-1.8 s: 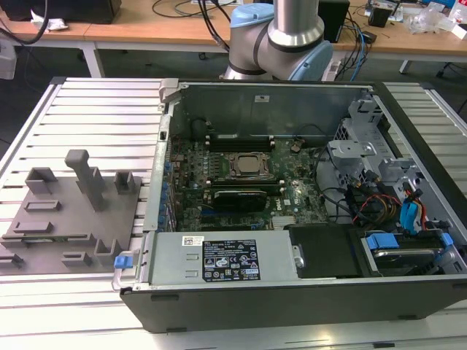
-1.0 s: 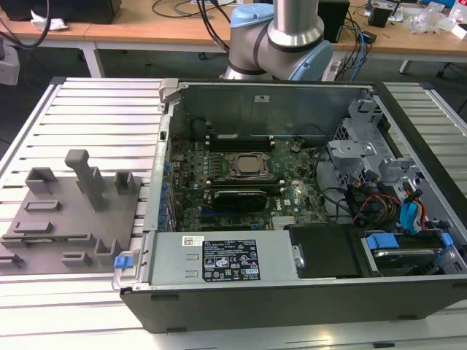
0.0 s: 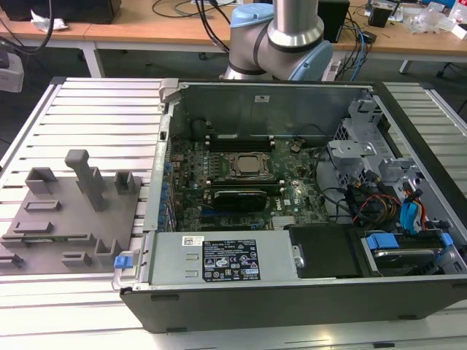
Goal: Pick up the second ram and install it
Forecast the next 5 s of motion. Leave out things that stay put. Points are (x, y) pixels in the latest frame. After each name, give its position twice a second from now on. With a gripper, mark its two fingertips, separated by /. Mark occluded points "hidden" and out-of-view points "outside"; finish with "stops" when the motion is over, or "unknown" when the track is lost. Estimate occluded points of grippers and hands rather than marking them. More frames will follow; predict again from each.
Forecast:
gripper: outside outside outside outside outside outside outside outside outside stops

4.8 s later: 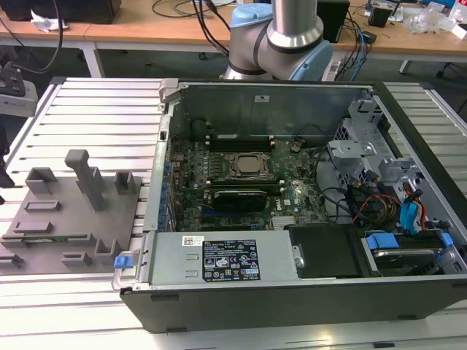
gripper: outside (2, 221)/outside (4, 223)/outside (5, 224)/outside (7, 225)/outside (8, 227)/(1, 243) (10, 228)/(3, 245) (11, 229)/(4, 246) (13, 231)/(6, 247) (16, 233)/(9, 249) (18, 235)/(11, 251)

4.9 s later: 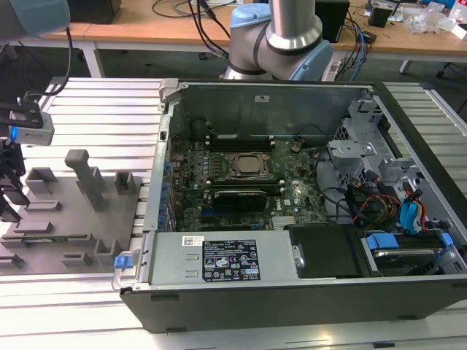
gripper: (17, 234)/(10, 251) (19, 236)/(13, 252) (21, 238)/(15, 254) (24, 240)/(18, 256) (29, 242)/(23, 258) (38, 242)/(33, 258) (46, 249)/(41, 265) (49, 255)/(44, 270) (49, 257)/(45, 272) (48, 261)/(46, 267) (47, 263)/(47, 265)

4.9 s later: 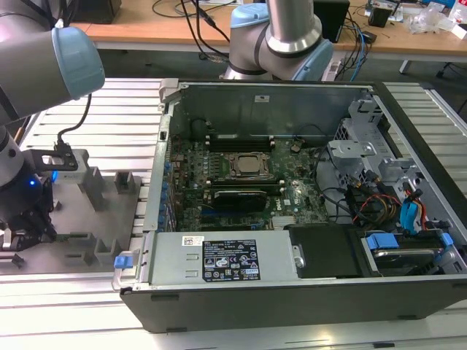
green RAM stick: (45, 238) (45, 238) (44, 237) (44, 237) (43, 236) (43, 235) (41, 233) (39, 231) (37, 228) (36, 226) (34, 224)
gripper: (47, 263)/(47, 265) (47, 263)/(47, 265) (48, 263)/(47, 265) (47, 262)/(46, 264) (44, 260)/(44, 262) (43, 259)/(43, 261) (42, 258)/(41, 260) (40, 256)/(39, 258) (38, 255)/(37, 257) (36, 253)/(35, 255) (33, 251)/(33, 253)

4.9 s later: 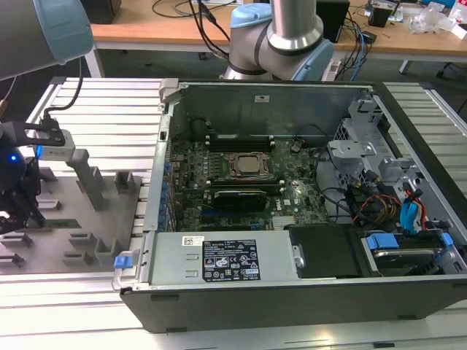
green RAM stick: (34, 225) (33, 223) (31, 220) (28, 216) (25, 212) (22, 207) (19, 203) (16, 200) (13, 197) (10, 193) (6, 188)
gripper: (34, 251)/(33, 253) (32, 250)/(31, 252) (30, 248)/(29, 250) (24, 243)/(23, 245) (20, 240)/(20, 242) (17, 237)/(16, 239) (13, 234)/(12, 236) (9, 231)/(9, 233) (6, 228)/(5, 230) (3, 226)/(3, 228) outside

